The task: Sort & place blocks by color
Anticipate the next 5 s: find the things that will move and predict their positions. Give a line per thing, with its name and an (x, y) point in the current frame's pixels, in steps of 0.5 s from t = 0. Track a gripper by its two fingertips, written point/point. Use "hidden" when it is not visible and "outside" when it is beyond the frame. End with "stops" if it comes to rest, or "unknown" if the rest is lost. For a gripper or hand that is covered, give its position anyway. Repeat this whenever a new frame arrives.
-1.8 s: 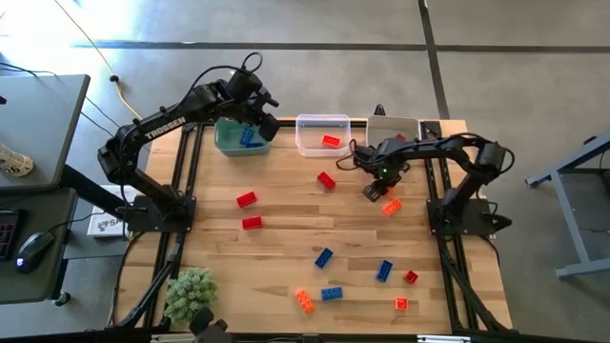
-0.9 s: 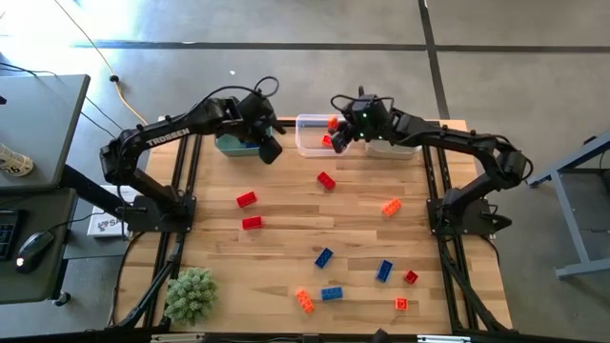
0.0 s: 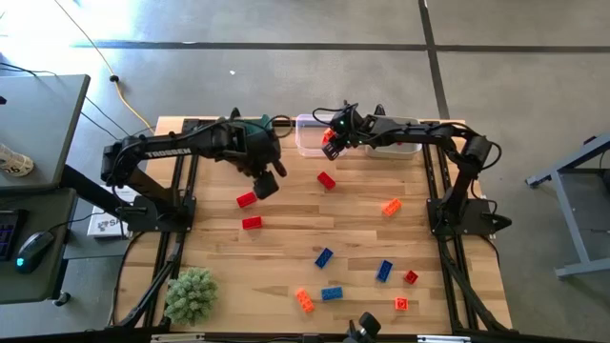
orange brick: (330, 134) (328, 141) (326, 147) stops
red brick: (252, 223) (252, 223) (252, 223) (252, 223) hidden hidden hidden hidden hidden hidden (304, 181)
robot's left gripper: (266, 170)/(271, 181) (261, 180)/(265, 192) (255, 190)/(259, 205) (249, 209)/(250, 224) (247, 215)/(247, 230) (245, 213)/(245, 228) (249, 215)/(249, 229) (248, 215)/(248, 227) (255, 217)/(255, 223) (280, 198)/(280, 204) (299, 178)/(299, 185)
robot's right gripper: (329, 141)/(333, 137) (328, 141)/(337, 133) (325, 146)/(333, 138) (320, 164)/(328, 155) (323, 172)/(331, 163) (324, 172)/(333, 163) (324, 172)/(333, 163) (325, 173)/(333, 164) (323, 178)/(331, 169) (315, 178)/(323, 173) (313, 180)/(320, 175)

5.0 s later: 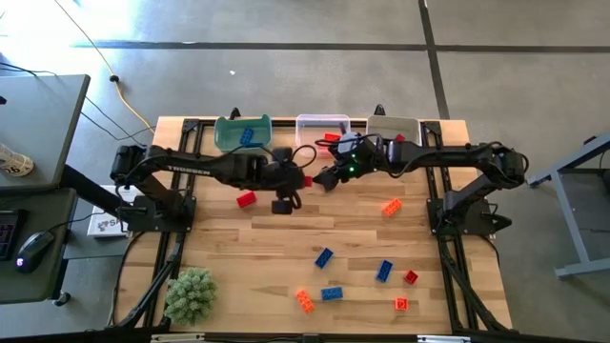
red brick: (304, 181) (309, 177) (313, 173) (317, 167) (328, 162) hidden hidden hidden (394, 144) hidden (394, 144)
robot's left gripper: (299, 178)/(299, 185) (306, 169)/(305, 176) (308, 167)/(308, 174) (308, 158)/(309, 171) (304, 149)/(307, 164) (299, 145)/(304, 158) (296, 146)/(302, 159) (286, 146)/(290, 160) (282, 138)/(286, 152) (281, 133)/(285, 146) (281, 128)/(285, 141)
robot's right gripper: (313, 180)/(320, 175) (307, 174)/(315, 170) (308, 172)/(312, 170) (312, 167)/(315, 166) (334, 159)/(336, 157) (374, 125)/(378, 124) (391, 121)/(396, 119) (382, 135)/(386, 133) (382, 141)/(393, 138) (369, 168)/(381, 165) (362, 208)/(374, 207)

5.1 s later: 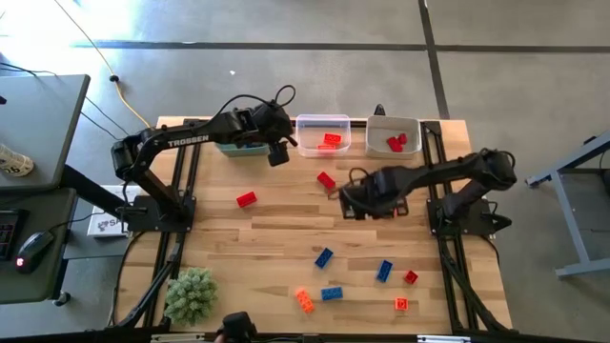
blue brick: (332, 293) (332, 293) (332, 293) (332, 293) (332, 293) (332, 293) (329, 290) (322, 260) (315, 213) (315, 193) hidden
robot's left gripper: (283, 127)/(287, 141) (277, 137)/(281, 150) (271, 159)/(276, 172) (267, 183)/(272, 195) (267, 191)/(272, 204) (267, 191)/(272, 204) (267, 185)/(271, 198) (277, 174)/(280, 186) (285, 158)/(290, 165) (285, 146)/(291, 152) (294, 139)/(301, 142)
robot's right gripper: (363, 218)/(376, 217) (361, 253)/(372, 247) (351, 261)/(357, 248) (341, 283)/(340, 268) (338, 299)/(335, 284) (337, 300)/(334, 286) (335, 295)/(334, 288) (326, 267)/(327, 260) (319, 221)/(321, 215) (319, 184)/(321, 177) (319, 154)/(320, 147)

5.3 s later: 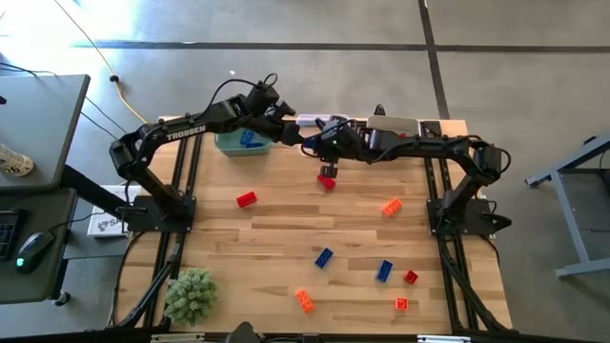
robot's left gripper: (298, 139)/(305, 142) (298, 140)/(306, 142) (302, 140)/(305, 142) (302, 141)/(304, 142) (283, 133)/(286, 135) (254, 118)/(257, 121) (246, 119)/(249, 121) (242, 126)/(245, 128) (241, 128)/(248, 133) (248, 116)/(255, 121) (255, 110)/(263, 116)
robot's right gripper: (316, 149)/(317, 142) (308, 148)/(309, 141) (307, 146)/(309, 139) (306, 148)/(313, 134) (307, 153)/(317, 142) (309, 168)/(320, 160) (319, 178)/(330, 171) (322, 181)/(333, 173) (322, 183)/(333, 175) (327, 189)/(335, 182) (330, 189)/(334, 184)

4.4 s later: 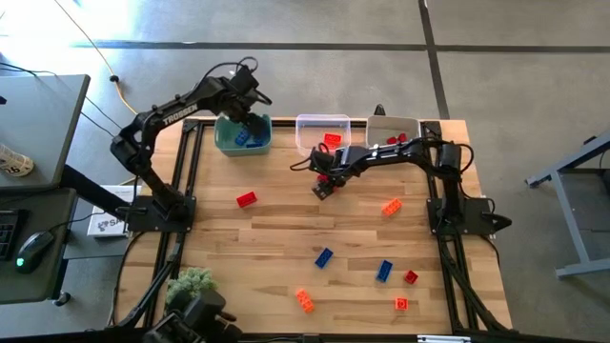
red brick: (326, 180) (327, 180) (328, 179) (338, 154) hidden hidden (381, 141) (376, 142) stops
robot's left gripper: (245, 119)/(252, 124) (255, 110)/(262, 115) (256, 111)/(264, 116) (260, 115)/(267, 120) (270, 127)/(277, 133) (282, 147)/(289, 153) (289, 172)/(297, 177) (290, 190)/(298, 196) (289, 190)/(297, 197) (289, 206)/(297, 214) (299, 229)/(308, 238)
robot's right gripper: (326, 189)/(335, 181) (330, 188)/(334, 184) (332, 189)/(337, 185) (349, 168)/(354, 164) (382, 148)/(388, 145) (391, 144)/(397, 141) (391, 139)/(401, 133) (390, 140)/(401, 136) (387, 151)/(398, 148) (379, 171)/(389, 167) (378, 180)/(389, 176)

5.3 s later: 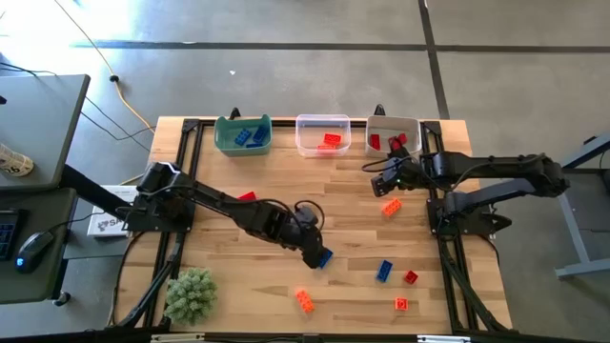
blue brick: (324, 257) (324, 257) (324, 257) (324, 257) (324, 257) (324, 257) (322, 257) (311, 242) (300, 211) (293, 186) (290, 177)
robot's left gripper: (310, 238)/(319, 247) (286, 235)/(294, 246) (262, 227)/(271, 238) (258, 225)/(268, 236) (259, 224)/(269, 234) (260, 223)/(270, 234) (261, 218)/(271, 229) (266, 197)/(273, 208) (272, 184)/(278, 192) (279, 176)/(286, 182) (279, 175)/(286, 180)
robot's right gripper: (378, 180)/(388, 175) (354, 203)/(361, 195) (335, 249)/(334, 236) (329, 266)/(322, 254) (329, 264)/(321, 253) (329, 261)/(322, 250) (328, 260)/(324, 254) (316, 246)/(315, 239) (305, 213)/(304, 205) (296, 190)/(295, 183) (293, 179)/(292, 172)

